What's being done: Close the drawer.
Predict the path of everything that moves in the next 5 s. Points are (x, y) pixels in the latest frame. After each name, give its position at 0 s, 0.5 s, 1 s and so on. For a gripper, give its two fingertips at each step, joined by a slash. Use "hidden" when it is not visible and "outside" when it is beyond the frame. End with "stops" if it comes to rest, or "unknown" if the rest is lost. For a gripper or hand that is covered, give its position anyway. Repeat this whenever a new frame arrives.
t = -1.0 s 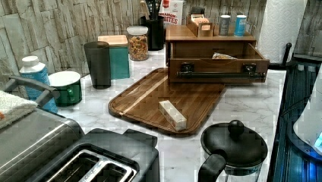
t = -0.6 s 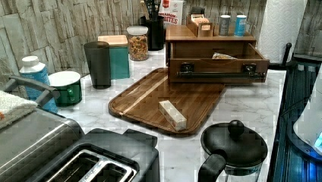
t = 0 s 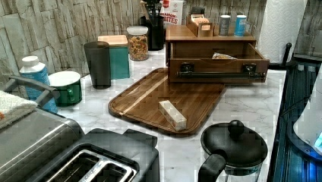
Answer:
black robot gripper: (151, 24)/(153, 24) (145, 39)/(147, 38) (154, 68)/(156, 67) (163, 97)/(165, 95) (169, 114)/(171, 112) (170, 112)/(172, 110) (172, 111)/(174, 109) (172, 111)/(174, 109) (172, 111)/(174, 109) (171, 109)/(173, 107) (170, 107)/(172, 105)

